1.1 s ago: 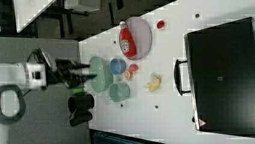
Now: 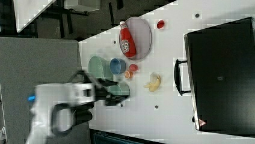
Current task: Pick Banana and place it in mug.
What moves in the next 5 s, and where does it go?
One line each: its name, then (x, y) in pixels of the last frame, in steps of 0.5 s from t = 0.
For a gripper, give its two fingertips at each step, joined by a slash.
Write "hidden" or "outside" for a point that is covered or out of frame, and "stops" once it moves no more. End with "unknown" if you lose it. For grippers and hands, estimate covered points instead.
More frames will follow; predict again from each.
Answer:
peeled yellow banana: (154, 82) (154, 82) (154, 82) (154, 82) (154, 82) (146, 87) (111, 83) (99, 94) (97, 97) (105, 92) (114, 93)
black robot gripper: (119, 83)/(129, 97) (135, 82)/(145, 92) (146, 82)/(156, 88) (150, 83)/(157, 87) (153, 84)/(158, 86) (145, 92)/(149, 94) (109, 87)/(114, 91) (97, 97)/(101, 101) (94, 99)/(98, 103) (103, 93)/(107, 97) (107, 90)/(113, 98)

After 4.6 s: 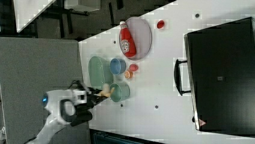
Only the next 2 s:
peeled yellow banana: (106, 91) (115, 93) (118, 94) stops
black robot gripper: (104, 92)/(108, 96) (107, 89)/(113, 98) (96, 83)/(104, 96) (75, 74)/(84, 90) (83, 76)/(89, 98)

